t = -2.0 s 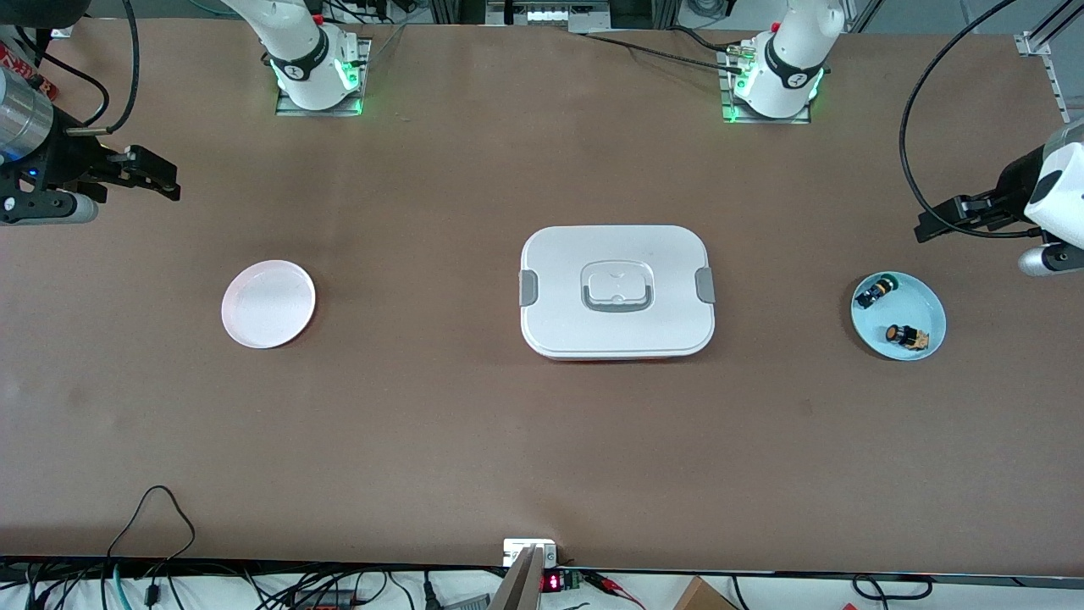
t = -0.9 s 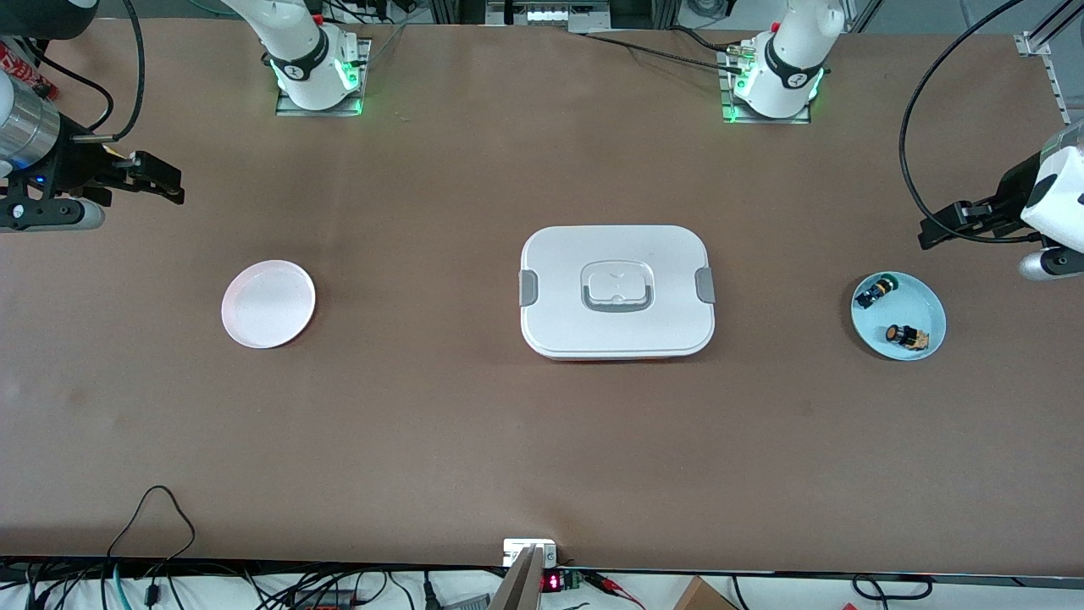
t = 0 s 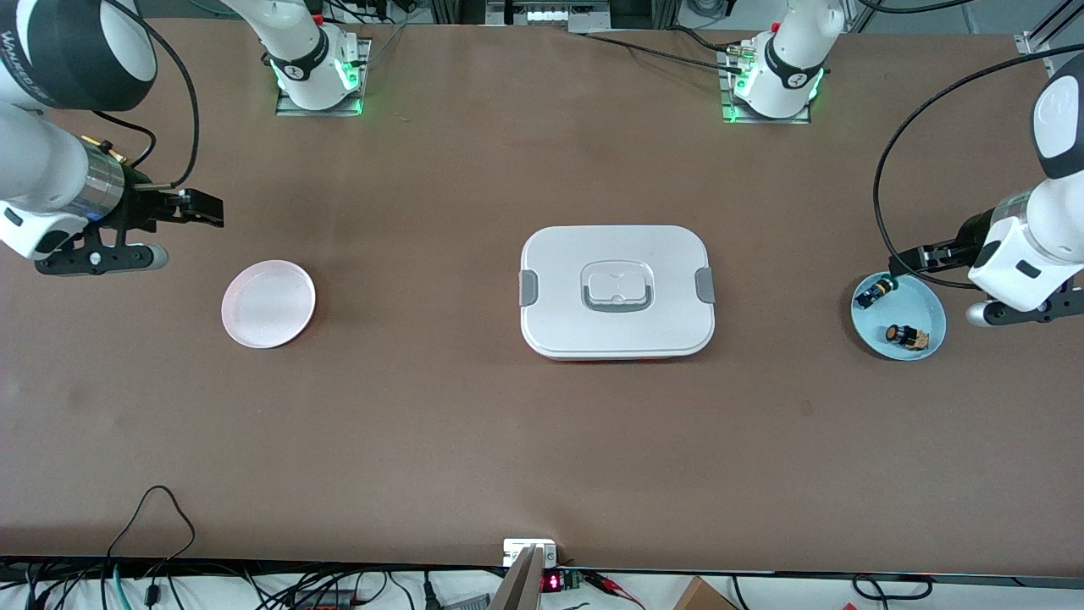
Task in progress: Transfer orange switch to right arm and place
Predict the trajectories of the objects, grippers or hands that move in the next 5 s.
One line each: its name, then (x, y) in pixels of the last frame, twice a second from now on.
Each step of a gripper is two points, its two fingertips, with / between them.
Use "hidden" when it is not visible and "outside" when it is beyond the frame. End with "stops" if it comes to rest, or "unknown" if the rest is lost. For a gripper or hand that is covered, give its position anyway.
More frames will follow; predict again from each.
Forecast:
orange and black switch: (908, 337) (908, 337) (908, 337) (908, 337) (908, 337) (908, 337) (904, 335) (897, 330) (888, 324) (879, 318) (818, 296)
robot's left gripper: (892, 270)/(954, 261) (863, 298)/(921, 291) (873, 310)/(926, 314) (896, 316)/(942, 325) (887, 323)/(932, 333) (891, 329)/(936, 340) (885, 334)/(929, 345) (885, 332)/(927, 343) (890, 337)/(922, 345) (884, 315)/(916, 329) (824, 283)/(841, 303)
robot's right gripper: (157, 226)/(218, 222) (166, 228)/(227, 223) (159, 241)/(223, 236) (162, 256)/(225, 251) (156, 240)/(217, 237) (158, 238)/(219, 235) (159, 238)/(221, 235) (171, 232)/(231, 227) (227, 226)/(282, 215) (280, 221)/(324, 206) (366, 212)/(386, 197)

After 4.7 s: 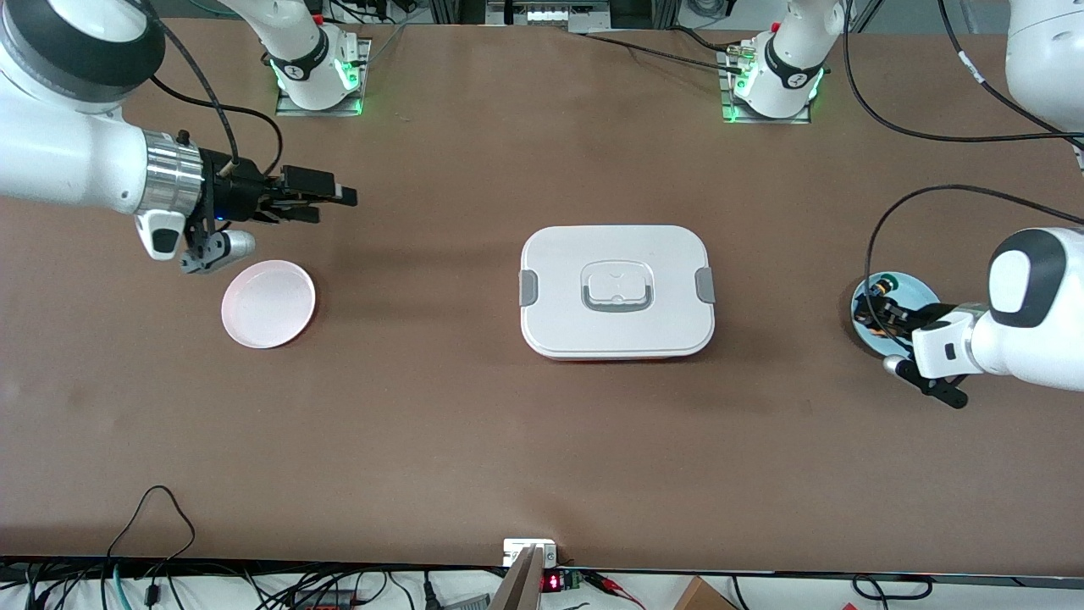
orange and black switch: (876, 315) (774, 282) (668, 259) (558, 241) (475, 228) (447, 221) (430, 215) (431, 216) (430, 214) (428, 208) (429, 204)
robot's left gripper: (857, 309)/(886, 327) (785, 268)/(789, 296) (663, 228)/(650, 267) (560, 212)/(543, 257) (470, 201)/(459, 248) (433, 197)/(427, 244) (425, 192)/(420, 239) (428, 196)/(423, 244) (426, 196)/(422, 243) (420, 187)/(415, 234) (425, 182)/(419, 245)
robot's right gripper: (318, 216)/(353, 201) (389, 207)/(398, 199) (431, 199)/(431, 197) (439, 207)/(439, 219) (430, 207)/(428, 228) (443, 215)/(437, 238) (448, 219)/(443, 242) (438, 224)/(431, 247) (444, 225)/(440, 239) (438, 218)/(436, 223) (442, 213)/(440, 218)

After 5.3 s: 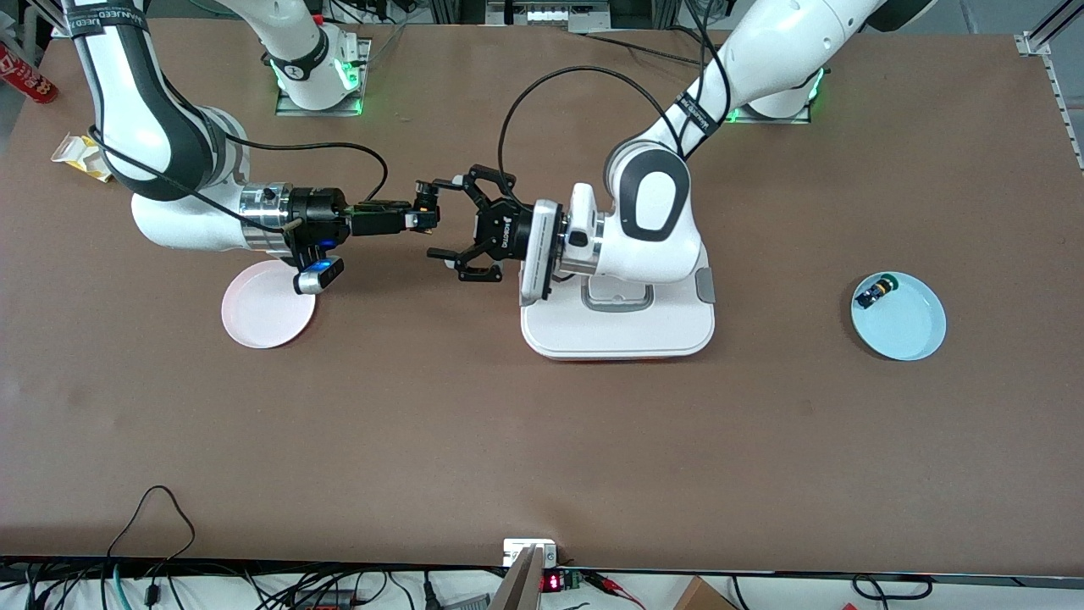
orange and black switch: (427, 205) (416, 192) (381, 187) (335, 201) (289, 232) (253, 269) (265, 282) (272, 292) (272, 301) stops
robot's left gripper: (433, 187)/(428, 250) (449, 192)/(448, 254) (476, 187)/(479, 246) (549, 169)/(566, 220) (656, 210)/(699, 246) (738, 263)/(793, 290) (777, 286)/(840, 298) (797, 293)/(861, 301) (826, 288)/(892, 292) (867, 232)/(934, 238) (877, 219)/(944, 221)
robot's right gripper: (439, 214)/(437, 218) (432, 200)/(432, 202) (389, 198)/(395, 192) (337, 210)/(349, 197) (284, 255)/(295, 236) (251, 292)/(257, 272) (250, 304)/(255, 285) (263, 311)/(266, 292) (270, 316)/(273, 298) (264, 327)/(270, 299) (224, 342)/(242, 296)

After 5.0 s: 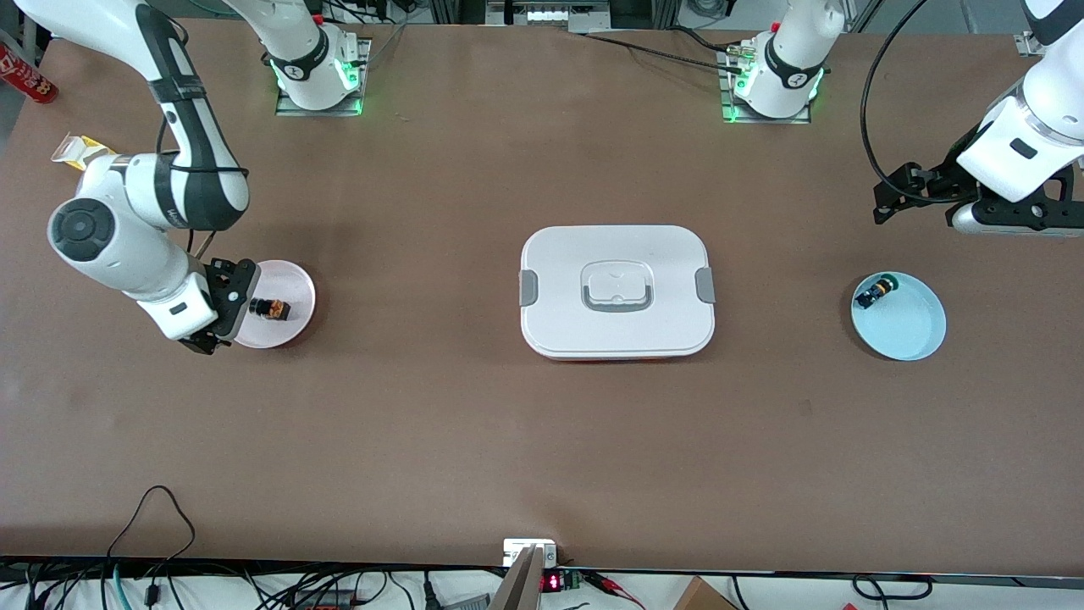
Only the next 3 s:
robot's left gripper: (877, 219)/(944, 221) (882, 217)/(949, 220) (888, 206)/(956, 208) (892, 202)/(960, 208) (892, 201)/(960, 207) (903, 201)/(971, 206) (901, 201)/(969, 206)
robot's right gripper: (224, 342)/(243, 296) (217, 324)/(254, 283) (241, 252)/(291, 239) (163, 234)/(226, 227) (109, 241)/(177, 239) (107, 220)/(175, 218) (92, 206)/(162, 205)

